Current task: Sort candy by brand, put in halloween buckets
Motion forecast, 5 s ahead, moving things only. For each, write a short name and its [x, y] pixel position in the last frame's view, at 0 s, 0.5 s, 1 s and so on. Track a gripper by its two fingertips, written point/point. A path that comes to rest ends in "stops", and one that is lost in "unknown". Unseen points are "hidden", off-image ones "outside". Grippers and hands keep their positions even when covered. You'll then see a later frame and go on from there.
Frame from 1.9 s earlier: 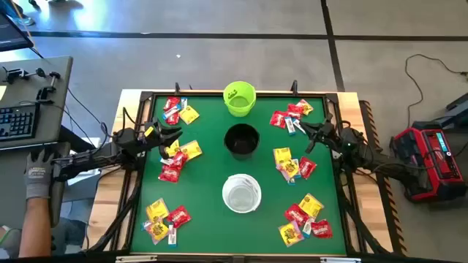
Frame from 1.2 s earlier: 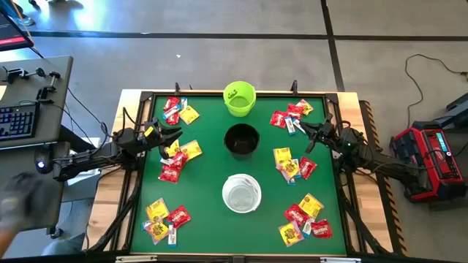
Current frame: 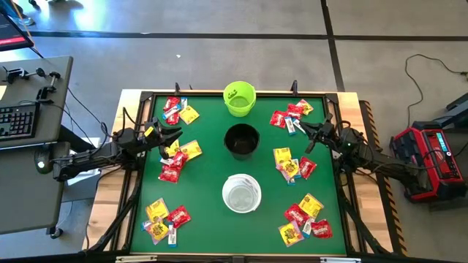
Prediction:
robot's right gripper: [300, 123]/[300, 123] [300, 123]/[300, 123] [300, 123]/[300, 123] [302, 119]/[302, 119] [302, 119]/[302, 119] [303, 117]/[303, 117] [302, 119]/[302, 119] [296, 116]/[296, 116] [290, 117]/[294, 114] [290, 119]/[296, 116] [287, 117]/[293, 114]

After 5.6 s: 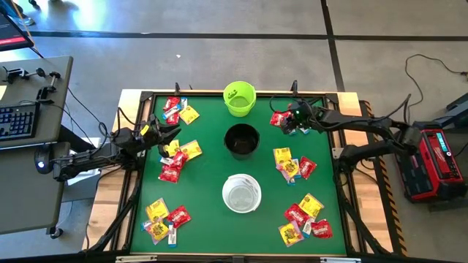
white and blue candy bar: [290, 126] [290, 126] [290, 126] [290, 126] hidden hidden hidden hidden hidden hidden [279, 129]
robot's right gripper: [286, 120]/[292, 116] [284, 121]/[290, 118] [277, 121]/[282, 116] [273, 121]/[278, 116] [277, 126]/[278, 124] [286, 131]/[291, 128] [286, 130]/[293, 127] [286, 128]/[293, 126] [288, 128]/[290, 128] [291, 128]/[292, 127] [274, 133]/[275, 132]

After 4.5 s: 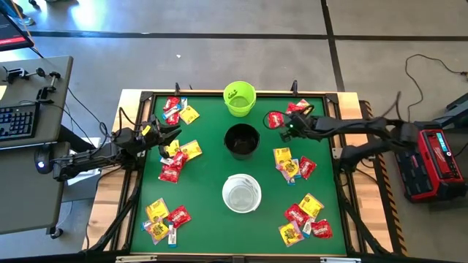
white and blue candy bar: hidden [279, 129] [247, 130] hidden hidden hidden [242, 146] stops
robot's left gripper: [180, 126]/[182, 130] [181, 128]/[182, 132] [181, 128]/[182, 131] [181, 127]/[182, 131] [181, 127]/[182, 131] [181, 128]/[182, 132] [181, 128]/[182, 132] [183, 127]/[184, 131] [186, 127]/[186, 127] [185, 118]/[185, 118] [177, 111]/[178, 113]
robot's right gripper: [291, 128]/[292, 127] [274, 133]/[275, 132] [251, 135]/[252, 134] [247, 138]/[247, 137] [247, 141]/[247, 139] [243, 142]/[245, 137] [234, 135]/[234, 135] [251, 128]/[251, 128] [267, 128]/[267, 128] [267, 130]/[267, 130] [266, 134]/[266, 134]

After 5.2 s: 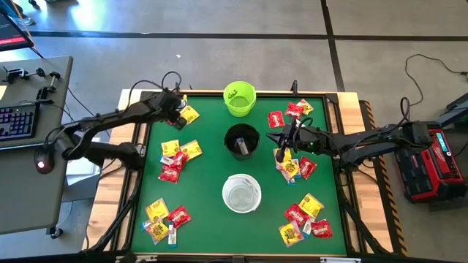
white and blue candy bar: hidden hidden hidden [172, 113] [173, 113] [176, 113] [178, 114] [181, 115] [183, 115] hidden hidden
robot's left gripper: [174, 110]/[177, 112] [173, 104]/[179, 109] [175, 102]/[181, 108] [177, 104]/[182, 109] [177, 104]/[180, 107] [177, 106]/[177, 106] [182, 104]/[182, 104] [188, 105]/[188, 105] [189, 117]/[190, 118] [181, 116]/[185, 123] [179, 114]/[183, 123]

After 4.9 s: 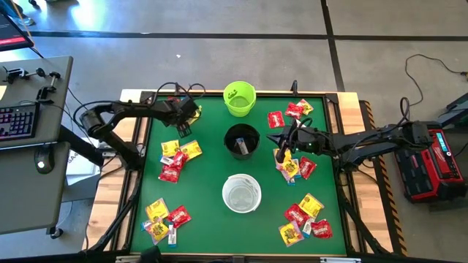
white and blue candy bar: hidden hidden hidden hidden [190, 114] [206, 114] [224, 123] [243, 137] [245, 142] [244, 144] [242, 146]
robot's left gripper: [179, 114]/[183, 122] [179, 115]/[183, 123] [181, 117]/[183, 121] [178, 113]/[180, 117] [184, 114]/[187, 119] [204, 110]/[206, 115] [226, 120]/[227, 126] [241, 133]/[241, 139] [241, 136]/[240, 141] [241, 139]/[240, 144] [242, 138]/[241, 145]

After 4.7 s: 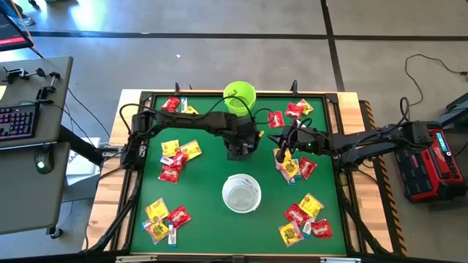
robot's left gripper: [242, 140]/[241, 145] [243, 137]/[242, 145] [247, 133]/[246, 143] [252, 139]/[252, 149] [248, 144]/[248, 155] [232, 147]/[232, 157] [220, 154]/[220, 163] [215, 160]/[215, 162] stops
robot's right gripper: [267, 136]/[267, 136] [268, 136]/[268, 136] [268, 137]/[268, 137] [269, 136]/[269, 136] [269, 137]/[269, 137] [269, 138]/[269, 138] [269, 141]/[270, 139] [282, 159]/[285, 155] [292, 161]/[295, 157] [295, 162]/[298, 158] [297, 163]/[300, 159]

